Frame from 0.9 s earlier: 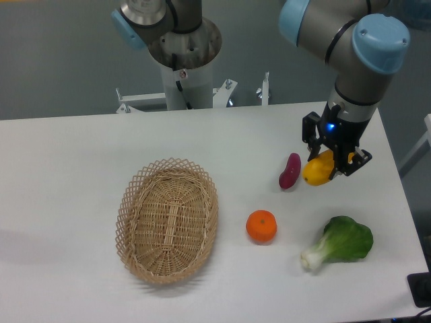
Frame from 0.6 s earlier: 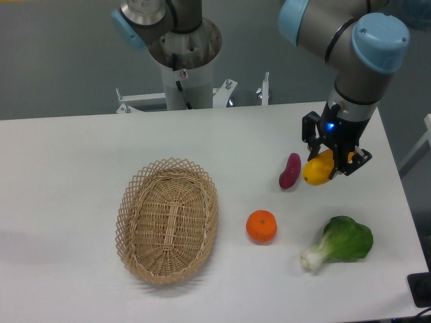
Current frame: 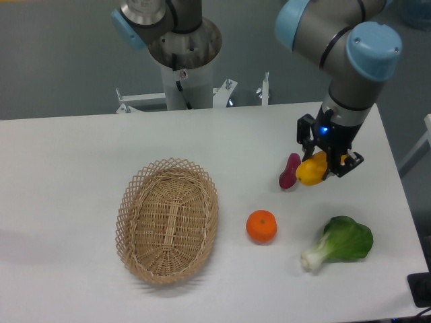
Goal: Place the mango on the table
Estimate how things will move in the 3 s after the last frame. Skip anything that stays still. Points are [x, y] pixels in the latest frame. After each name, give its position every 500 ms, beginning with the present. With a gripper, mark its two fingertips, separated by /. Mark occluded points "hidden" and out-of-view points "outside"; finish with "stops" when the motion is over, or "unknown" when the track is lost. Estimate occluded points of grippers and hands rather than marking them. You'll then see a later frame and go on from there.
yellow mango: [319, 168] [304, 171] [334, 159] [336, 158] [337, 158] [328, 164] [328, 164]
gripper: [323, 175]/[308, 162] [305, 180]/[292, 167] [332, 167]/[323, 154] [343, 165]/[335, 152] [335, 165]/[325, 150] [352, 168]/[333, 143] [353, 193]/[322, 167]

